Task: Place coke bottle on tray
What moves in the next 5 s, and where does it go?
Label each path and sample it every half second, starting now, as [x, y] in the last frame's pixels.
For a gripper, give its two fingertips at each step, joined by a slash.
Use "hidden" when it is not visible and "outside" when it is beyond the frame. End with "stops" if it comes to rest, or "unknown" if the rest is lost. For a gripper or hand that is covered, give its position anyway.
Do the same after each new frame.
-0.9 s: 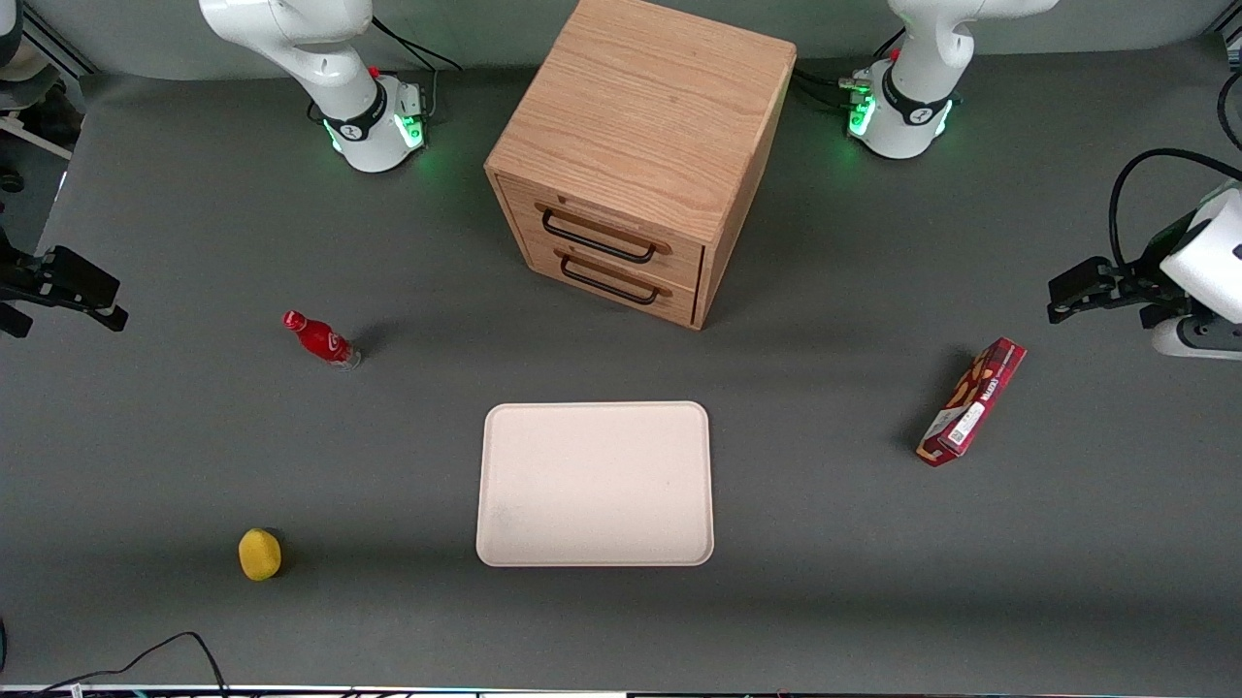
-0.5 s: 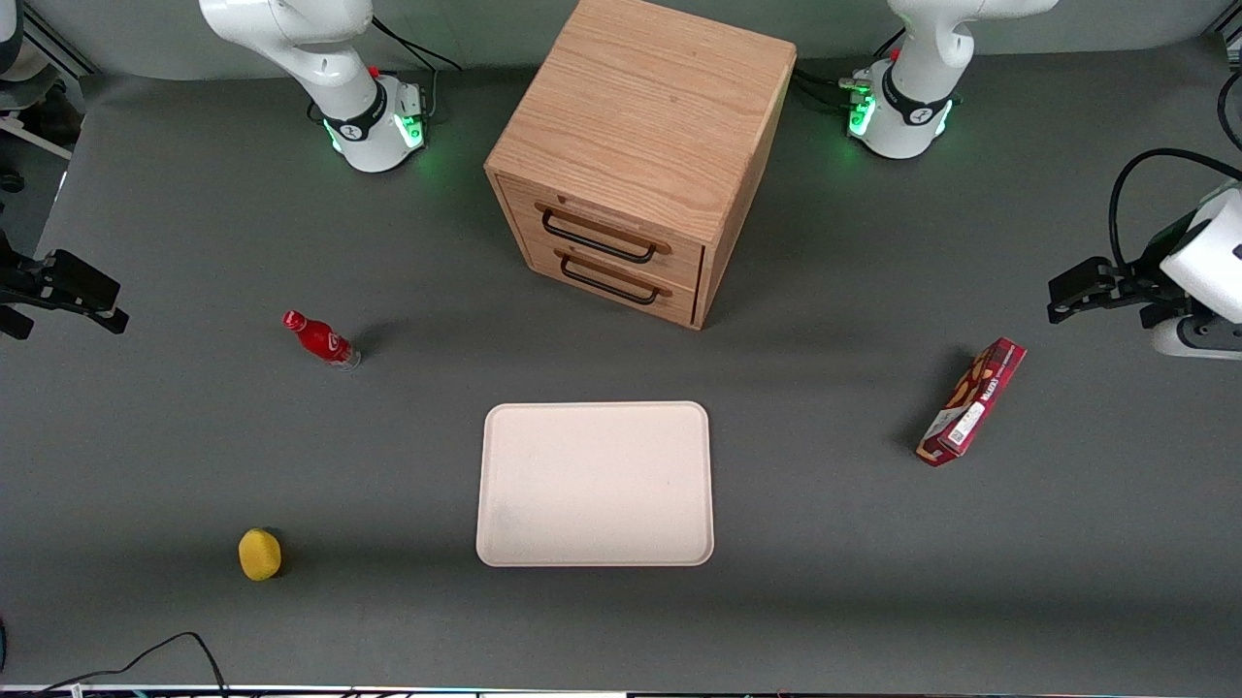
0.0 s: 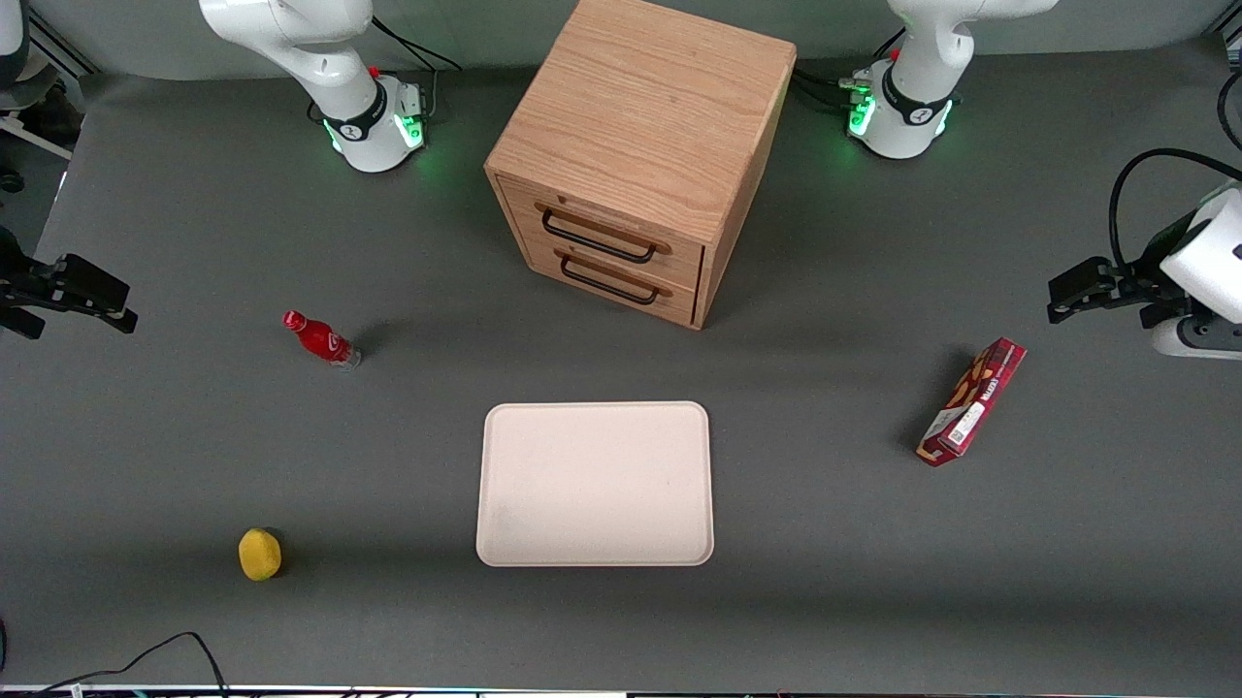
red coke bottle: [324, 341] [324, 341] [324, 341] [324, 341] [324, 341] [324, 341] [324, 341] [324, 341] [324, 341] [339, 358] [393, 402]
gripper: [45, 332]/[130, 327] [52, 332]/[136, 327] [55, 332]/[139, 326] [138, 348]/[209, 342] [208, 345]/[268, 340] [252, 334]/[299, 330] [276, 336]/[313, 332] [278, 332]/[313, 329] [283, 331]/[299, 329] [297, 341]/[313, 339] [346, 395]/[364, 393]

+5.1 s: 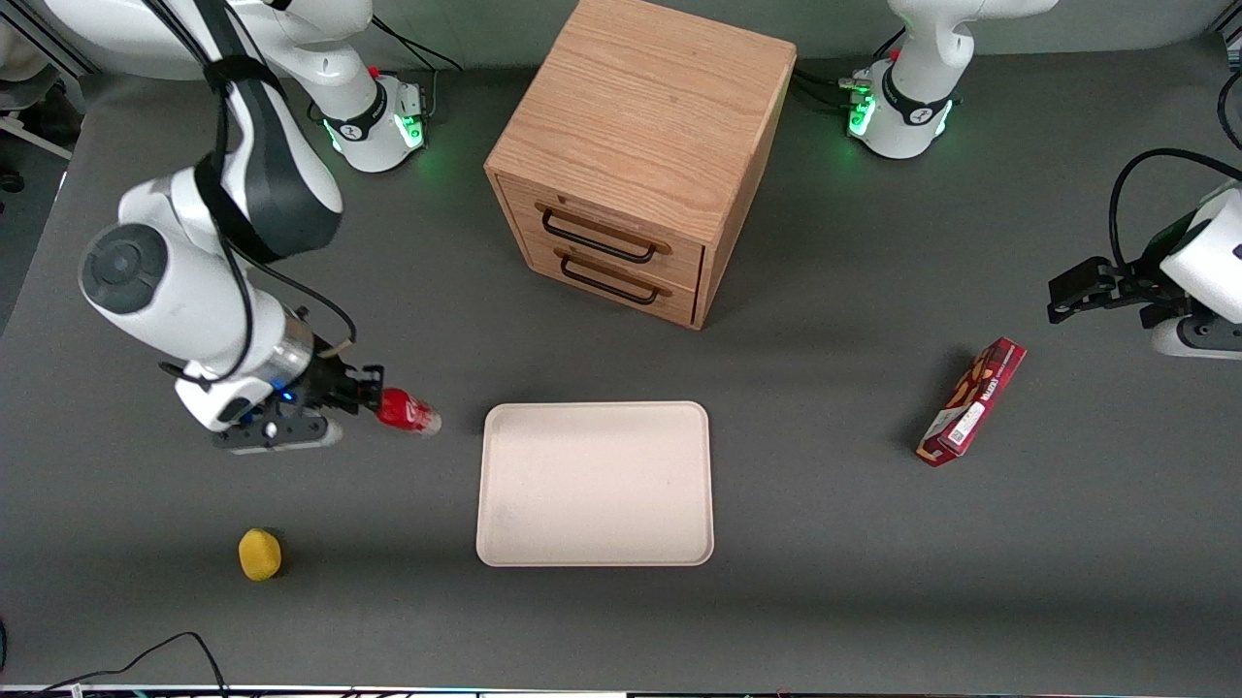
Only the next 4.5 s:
red coke bottle: [404, 411] [462, 460] [484, 483] [499, 502] stops
gripper: [357, 407]/[376, 406] [426, 462]/[445, 461] [447, 483]/[467, 482] [471, 499]/[489, 498] [450, 506]/[491, 506] [387, 477]/[456, 478] [270, 432]/[343, 436] [130, 366]/[205, 366] [73, 336]/[153, 338] [63, 325]/[145, 324]

